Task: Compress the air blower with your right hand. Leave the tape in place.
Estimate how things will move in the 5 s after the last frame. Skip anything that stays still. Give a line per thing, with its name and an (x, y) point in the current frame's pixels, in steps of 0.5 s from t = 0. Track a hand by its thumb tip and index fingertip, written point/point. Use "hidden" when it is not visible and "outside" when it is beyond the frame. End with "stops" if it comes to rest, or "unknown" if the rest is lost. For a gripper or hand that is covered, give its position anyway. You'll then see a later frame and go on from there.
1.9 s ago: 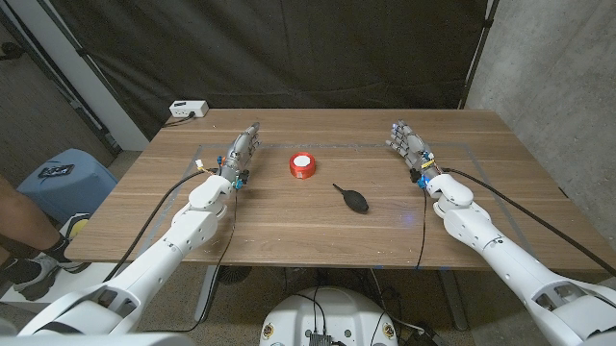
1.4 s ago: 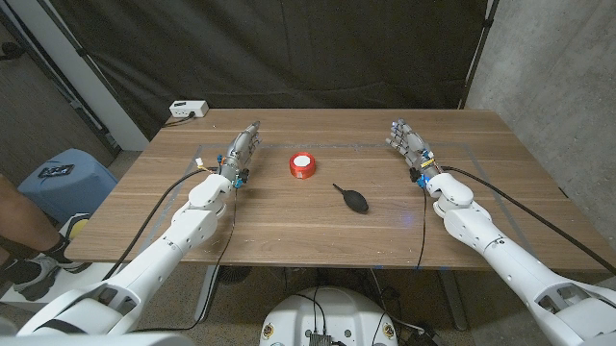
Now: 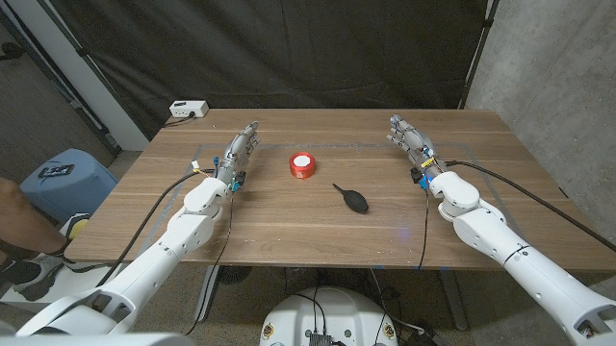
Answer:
right robot hand: (388, 136)/(392, 118) (388, 136)/(390, 118) (389, 136)/(389, 117) (389, 136)/(385, 118) (393, 138)/(382, 122) (394, 137)/(380, 127) (385, 137)/(374, 129) (376, 136)/(368, 131) (367, 136)/(362, 134) (359, 140)/(362, 138) (351, 146)/(367, 139)

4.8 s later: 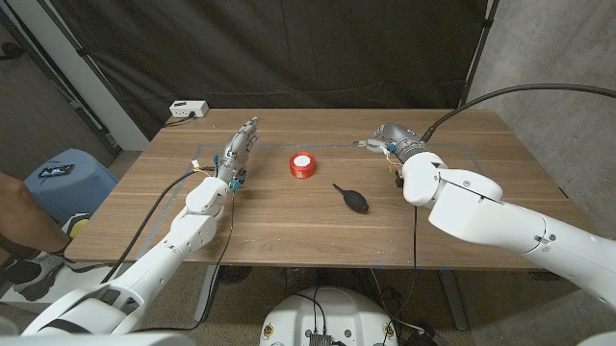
right robot hand: (354, 143)/(367, 141) (346, 149)/(368, 136) (346, 151)/(365, 138) (344, 161)/(362, 146) (339, 174)/(358, 157) (336, 179)/(356, 162) (334, 182)/(354, 165) (335, 185)/(354, 170) (336, 188)/(355, 175) (340, 193)/(359, 179) (343, 197)/(362, 183)

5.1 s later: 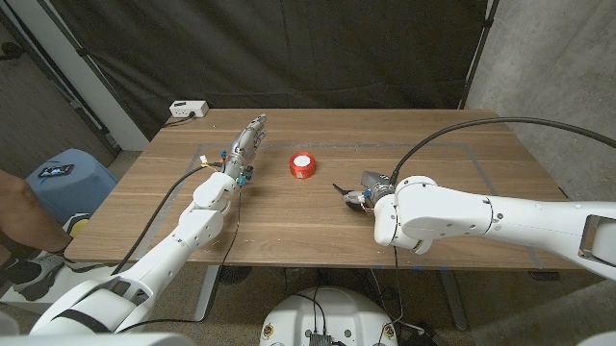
robot's right hand: (350, 191) (348, 194) (349, 196) (350, 199) (354, 203) stops

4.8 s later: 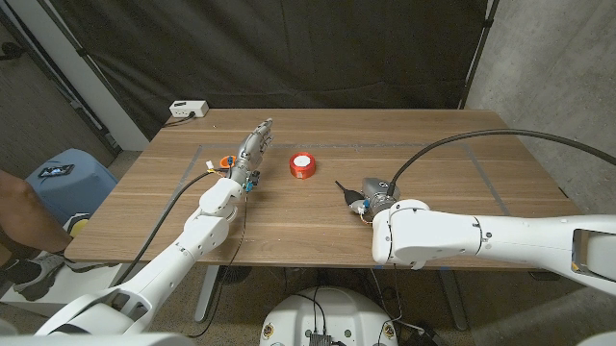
black rubber air blower: (354, 199) (354, 199) (353, 200) (353, 200) (352, 200) (351, 200) (351, 200) (351, 198) (352, 194) (354, 188) (358, 183)
right robot hand: (351, 207)/(363, 193) (350, 205)/(363, 193) (350, 206)/(363, 193) (349, 206)/(361, 193) (347, 206)/(360, 193) (346, 205)/(359, 192) (346, 204)/(359, 192) (346, 202)/(359, 190) (347, 199)/(359, 186) (349, 194)/(362, 181) (352, 189)/(366, 175)

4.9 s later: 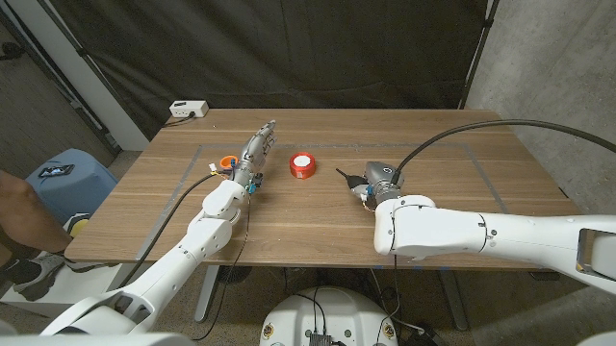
black rubber air blower: (357, 185) (360, 177) (360, 170) (360, 162) (359, 154) (357, 148) (355, 143) (353, 140) stops
right robot hand: (351, 190)/(365, 177) (355, 184)/(369, 170) (355, 176)/(369, 164) (355, 167)/(368, 156) (353, 159)/(367, 150) (350, 152)/(364, 144) (349, 145)/(361, 140) (348, 142)/(360, 138) stops

